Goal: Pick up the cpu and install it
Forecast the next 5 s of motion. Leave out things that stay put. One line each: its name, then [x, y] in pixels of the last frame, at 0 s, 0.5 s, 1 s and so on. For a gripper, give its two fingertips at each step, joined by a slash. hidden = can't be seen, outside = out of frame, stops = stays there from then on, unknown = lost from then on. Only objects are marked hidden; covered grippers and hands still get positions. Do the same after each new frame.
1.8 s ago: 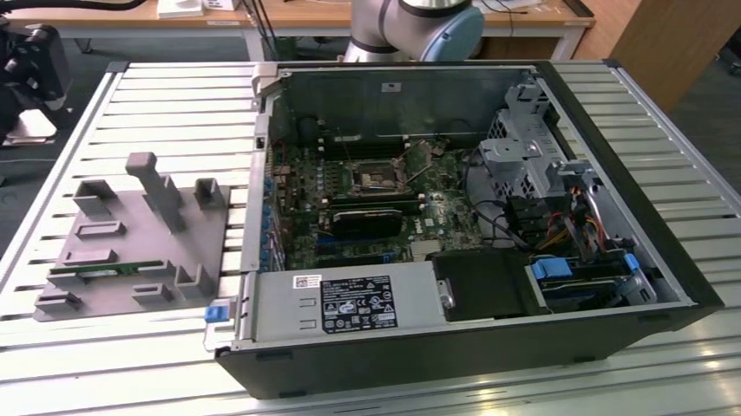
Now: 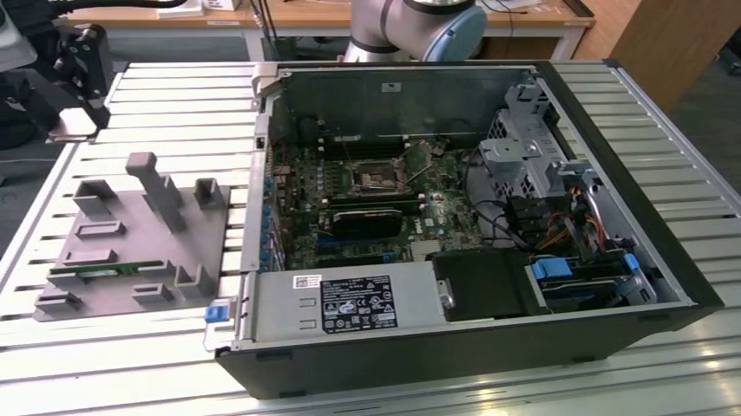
silver square CPU: [74, 124] [84, 123] [93, 123] [102, 123] [112, 122] [122, 122] [132, 121] [139, 120] [149, 120] [158, 120] [167, 119]
gripper: [102, 131]/[56, 133] [111, 131]/[66, 132] [121, 130]/[76, 132] [130, 130]/[85, 131] [139, 129]/[95, 131] [149, 129]/[105, 130] [158, 128]/[114, 130] [168, 128]/[124, 129] [177, 127]/[133, 129] [185, 127]/[142, 128] [193, 126]/[150, 128]

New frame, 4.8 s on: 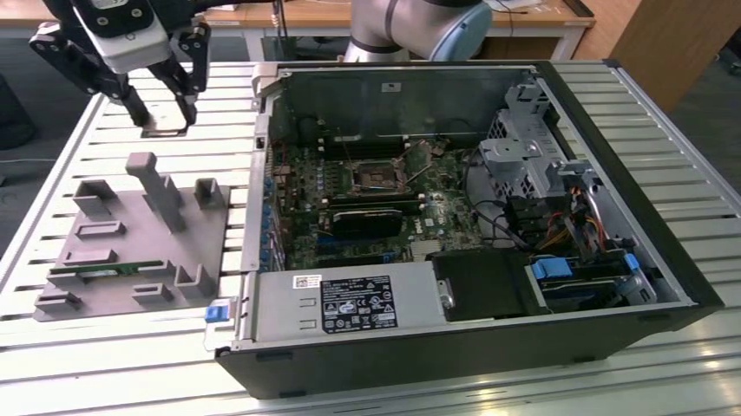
silver square CPU: [164, 119] [172, 119] [179, 119] [187, 118] [193, 118] [200, 117] [206, 117] [214, 117] [222, 116] [230, 116] [238, 116]
gripper: [190, 127]/[147, 128] [198, 126]/[155, 127] [205, 126]/[162, 127] [212, 125]/[169, 126] [218, 124]/[176, 126] [225, 124]/[183, 125] [231, 124]/[189, 125] [238, 123]/[197, 124] [246, 123]/[205, 124] [254, 123]/[213, 124] [261, 122]/[220, 124]

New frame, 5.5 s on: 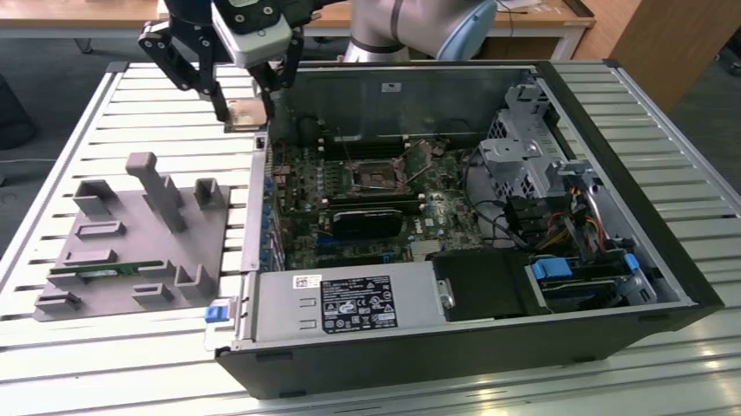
silver square CPU: [245, 114] [253, 114] [262, 114] [275, 113] [287, 112] [299, 111] [311, 111] [321, 110] [331, 110] [338, 110] [343, 109]
gripper: [269, 122]/[228, 123] [275, 122]/[235, 123] [284, 121]/[243, 122] [296, 121]/[256, 122] [307, 120]/[268, 121] [320, 118]/[280, 119] [331, 116]/[293, 117] [342, 116]/[303, 117] [351, 115]/[313, 117] [358, 115]/[320, 116] [363, 115]/[325, 116]

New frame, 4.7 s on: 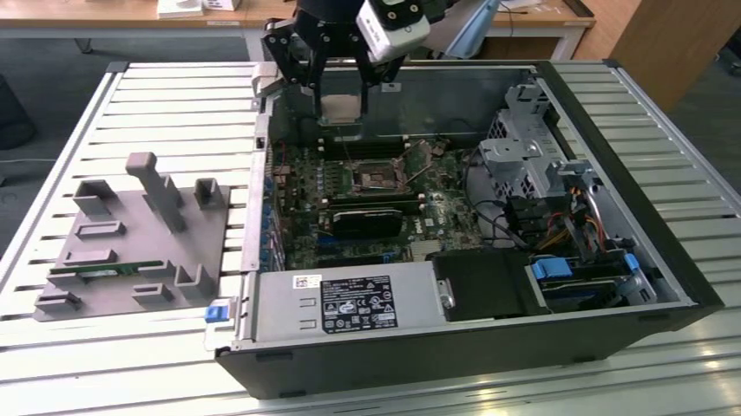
silver square CPU: [340, 110] [345, 109] [347, 109] [350, 109] [352, 107] [353, 102] [359, 96] [367, 89] [379, 86] [389, 83] [400, 81]
gripper: [360, 115]/[322, 116] [364, 115]/[327, 116] [367, 114]/[330, 116] [369, 114]/[332, 115] [371, 113]/[333, 114] [371, 109]/[335, 110] [375, 102]/[339, 103] [383, 95]/[348, 96] [392, 91]/[357, 92] [406, 88]/[372, 89] [417, 88]/[383, 88]

